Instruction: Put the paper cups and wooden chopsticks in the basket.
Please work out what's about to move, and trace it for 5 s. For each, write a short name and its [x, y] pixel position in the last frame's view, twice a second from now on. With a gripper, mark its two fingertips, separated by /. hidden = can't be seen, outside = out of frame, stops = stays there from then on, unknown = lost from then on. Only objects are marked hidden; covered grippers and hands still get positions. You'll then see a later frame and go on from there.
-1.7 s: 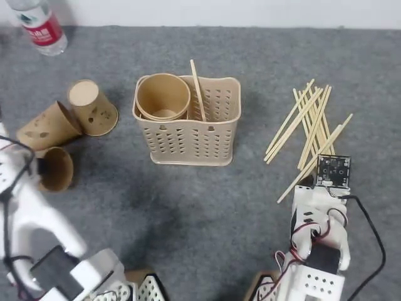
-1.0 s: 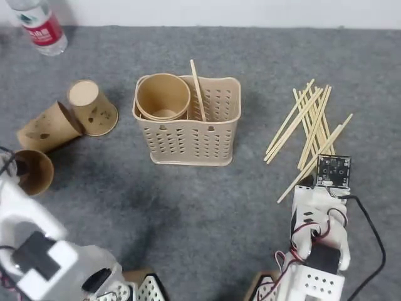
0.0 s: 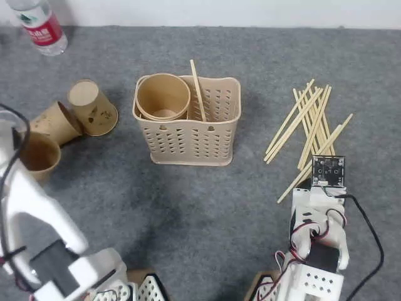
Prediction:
brown paper cup: [38, 157] [60, 89] [141, 79] [161, 85] [162, 92] [163, 99] stops
brown paper cup: [50, 129] [50, 129] hidden hidden hidden [50, 129] [50, 129] [50, 129] [50, 127] [49, 129] [29, 150]
left gripper: [23, 143]/[16, 149] [39, 97]/[32, 103] [123, 80]/[115, 86] [145, 78]/[135, 86] [147, 79]/[135, 89] [149, 79]/[135, 91] [112, 99]/[97, 104] [65, 124]/[50, 119] [70, 114]/[57, 113] [69, 121]/[60, 121] [35, 140]/[27, 144]

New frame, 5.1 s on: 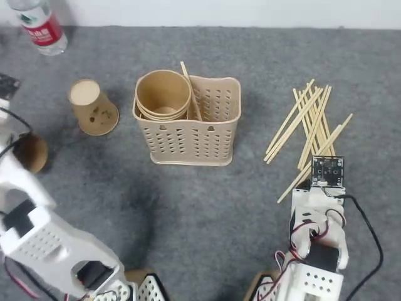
brown paper cup: [25, 154] [27, 134] [30, 115] [95, 88] [154, 74] [166, 74] [168, 85] [163, 96] [169, 95] stops
left gripper: [29, 144]/[20, 148] [28, 128]/[19, 132] [27, 111]/[18, 116] [83, 85]/[75, 91] [138, 66]/[131, 73] [154, 62]/[147, 67] [158, 75]/[148, 79] [130, 103]/[115, 103] [90, 125]/[74, 125] [103, 163]/[89, 162] [101, 202]/[89, 201]
right gripper: [306, 179]/[315, 179] [306, 179]/[315, 179] [306, 179]/[315, 179] [306, 179]/[315, 179] [306, 179]/[315, 179] [306, 179]/[315, 179] [306, 179]/[315, 179] [306, 179]/[315, 179] [307, 179]/[315, 179] [311, 172]/[320, 172] [317, 158]/[329, 159]

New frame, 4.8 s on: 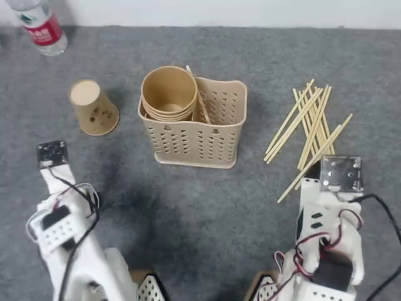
left gripper: [100, 203]/[88, 202] [103, 200]/[92, 200] [106, 197]/[96, 198] stops
right gripper: [317, 162]/[327, 162] [318, 153]/[332, 155] [319, 145]/[337, 148] [320, 142]/[337, 146] [320, 142]/[334, 144] [317, 141]/[331, 144] [313, 140]/[329, 143] [310, 139]/[326, 142] [307, 136]/[322, 139] [308, 133]/[320, 135] [318, 128]/[325, 129]

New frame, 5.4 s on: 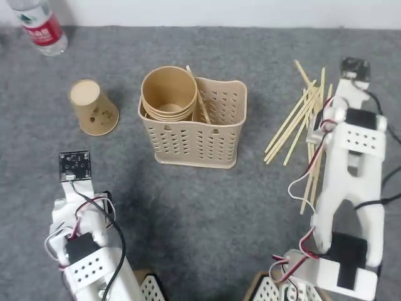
wooden chopstick: [313, 166] [313, 173] [312, 178] [310, 176] [310, 176] [309, 172] [311, 151] [314, 126] [304, 107] [273, 93] [241, 76]
right gripper: [316, 125]/[323, 127] [312, 133]/[324, 135] [308, 140]/[324, 142] [306, 141]/[322, 144] [307, 142]/[318, 143] [309, 142]/[315, 143] [310, 132]/[316, 133] [312, 119]/[317, 120] [300, 107]/[307, 106] [268, 92]/[277, 90] [235, 72]/[243, 69]

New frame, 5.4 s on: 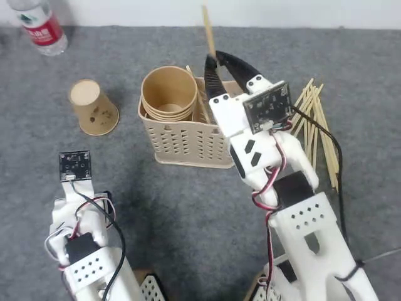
brown paper cup: [93, 108] [93, 108] [93, 108] [93, 108] [93, 108] [93, 108] [93, 108] [90, 113] [76, 150] stops
wooden chopstick: [215, 61] [220, 107] [222, 125] stops
left gripper: [108, 196]/[98, 197] [108, 196]/[98, 197] [103, 186]/[92, 187] [94, 169]/[82, 170] [85, 152]/[71, 153] [73, 92]/[59, 94] [93, 88]/[78, 89] [87, 98]/[70, 98] [36, 162]/[21, 162] [63, 136]/[44, 138] [110, 127]/[81, 131]
right gripper: [209, 55]/[217, 52] [277, 71]/[306, 71] [306, 100]/[337, 101] [308, 137]/[330, 138] [311, 174]/[323, 176] stops

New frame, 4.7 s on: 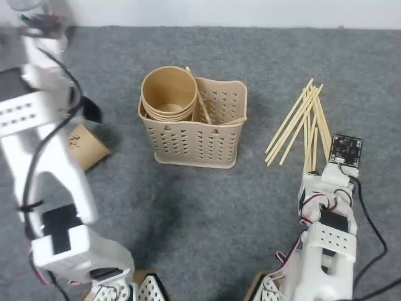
brown paper cup: [78, 152] [78, 152] [78, 152] [78, 152] [78, 152] [61, 163] [32, 182] [34, 184] [44, 181] [50, 180] hidden
left gripper: [101, 122]/[73, 124] [117, 130]/[86, 136] [87, 140]/[59, 145] [88, 130]/[61, 136] [117, 124]/[89, 128] [100, 139]/[73, 143] [44, 163]/[17, 170] [40, 167]/[20, 172] [50, 165]/[37, 168] [57, 147]/[49, 148] [99, 94]/[90, 95]

